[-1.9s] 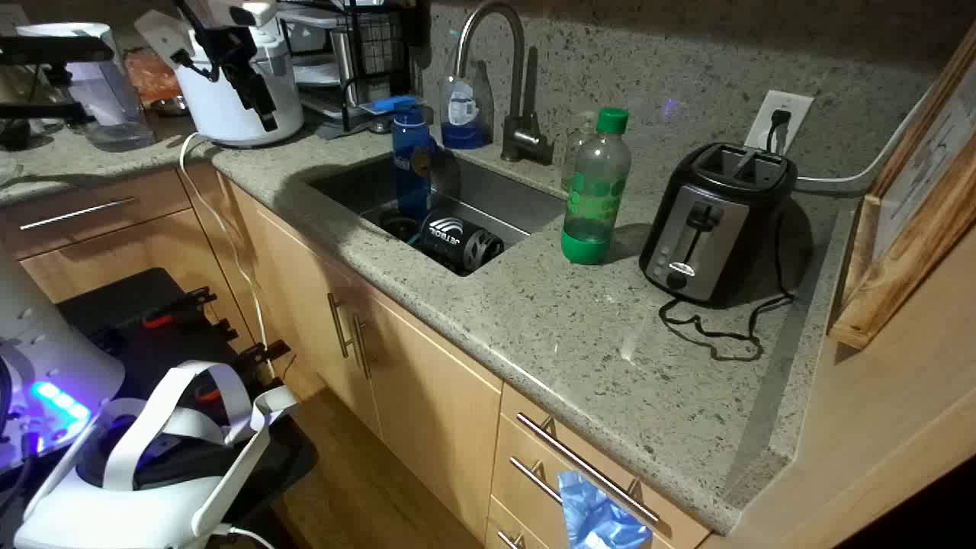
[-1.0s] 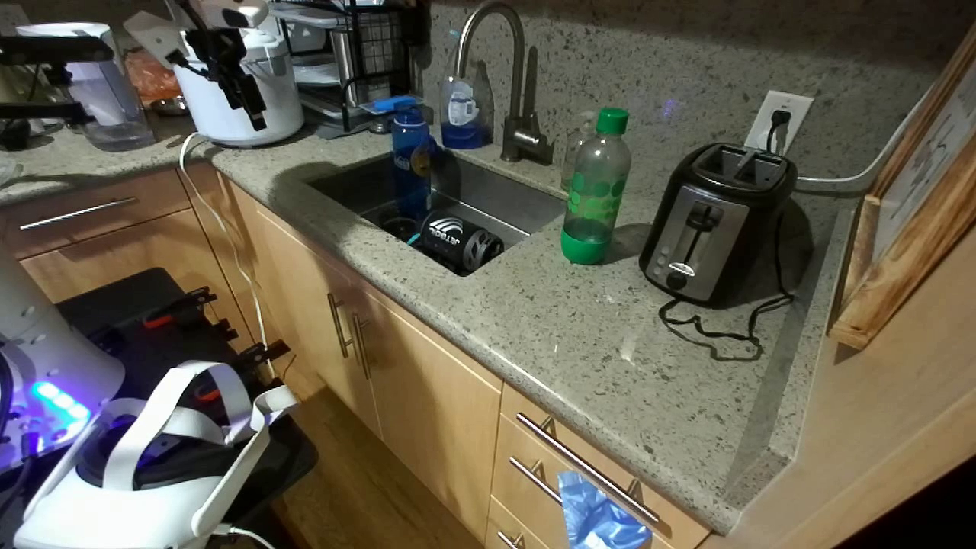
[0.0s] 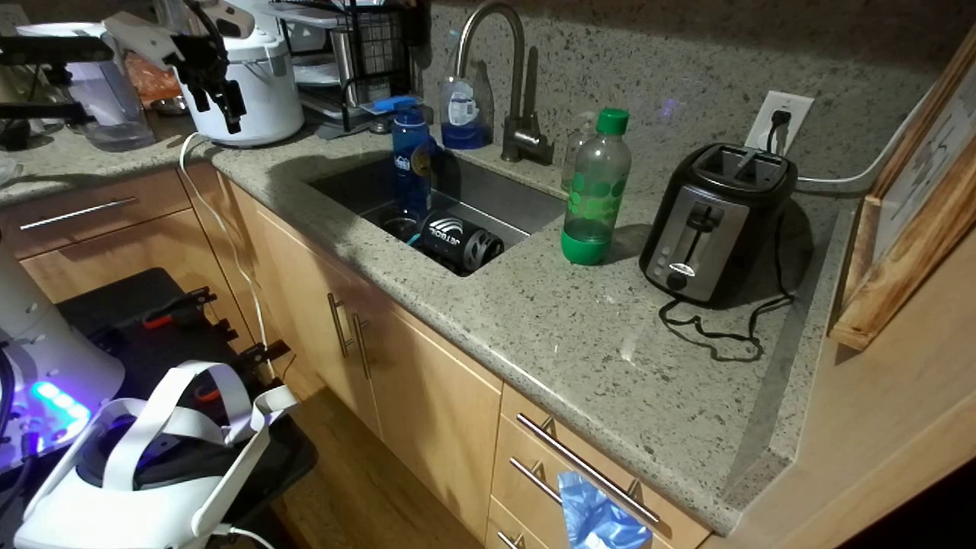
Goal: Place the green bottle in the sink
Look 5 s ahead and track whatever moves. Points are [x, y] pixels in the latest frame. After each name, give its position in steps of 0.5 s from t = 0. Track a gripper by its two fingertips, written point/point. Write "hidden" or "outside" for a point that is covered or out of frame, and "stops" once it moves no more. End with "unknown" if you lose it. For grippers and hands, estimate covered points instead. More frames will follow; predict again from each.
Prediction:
gripper: [236, 131]/[206, 111] [235, 131]/[206, 111] [250, 133]/[223, 114] [296, 141]/[275, 125] [324, 164]/[311, 142] [336, 155]/[328, 128] [337, 154]/[329, 127] [353, 145]/[348, 114] [395, 153]/[394, 119] [445, 149]/[449, 110] [470, 128]/[473, 85]

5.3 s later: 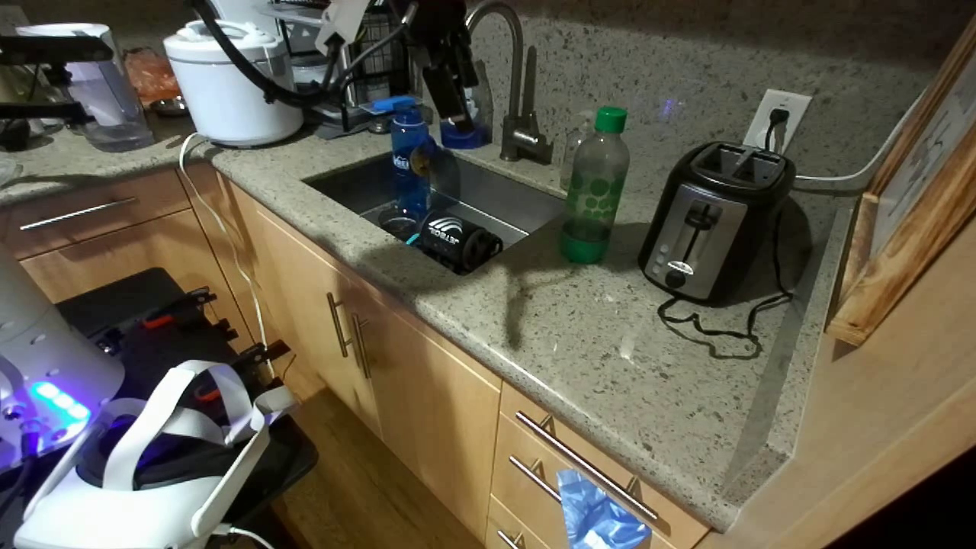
gripper: [468, 129]/[471, 87] [477, 138]/[480, 98] [523, 130]/[529, 91] [576, 127]/[586, 87] [605, 99]/[613, 59] [601, 105]/[609, 66] [592, 115]/[599, 80] [601, 123]/[609, 90] [612, 124]/[621, 91] [621, 118]/[625, 98] [612, 127]/[619, 99]

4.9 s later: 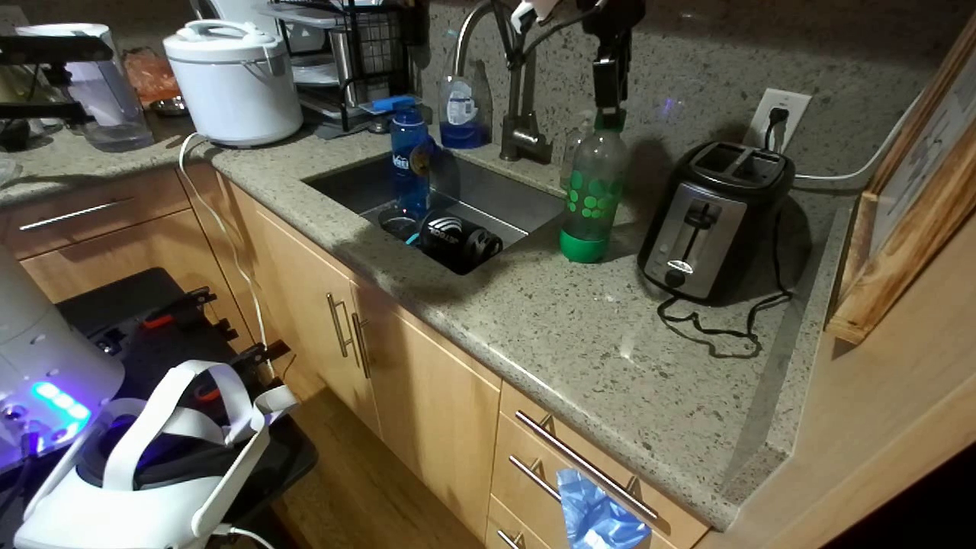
green-capped clear bottle: [596, 188] [596, 188] [597, 186] [599, 168] [589, 121] [556, 117] [531, 125] [524, 146] [527, 170] [523, 185] [520, 200]
gripper: [613, 126]/[620, 100] [611, 129]/[616, 110] [612, 128]/[616, 111] [615, 102]/[618, 85] [603, 48]/[604, 31] [565, 50]/[564, 34] [534, 59]/[530, 44] [532, 89]/[526, 75] [535, 117]/[529, 103] [533, 134]/[527, 120] [536, 154]/[531, 139]

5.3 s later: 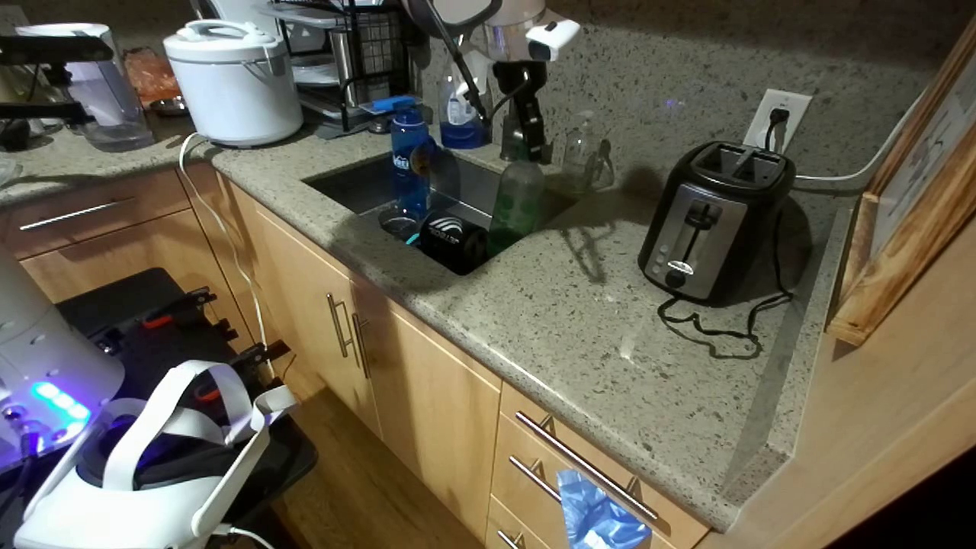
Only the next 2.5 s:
green-capped clear bottle: [517, 210] [514, 218] [511, 226] [508, 233] stops
gripper: [537, 158]/[531, 144] [535, 163]/[529, 149] [535, 170]/[530, 157] [536, 170]/[530, 157] [547, 145]/[538, 124] [543, 122]/[531, 98]

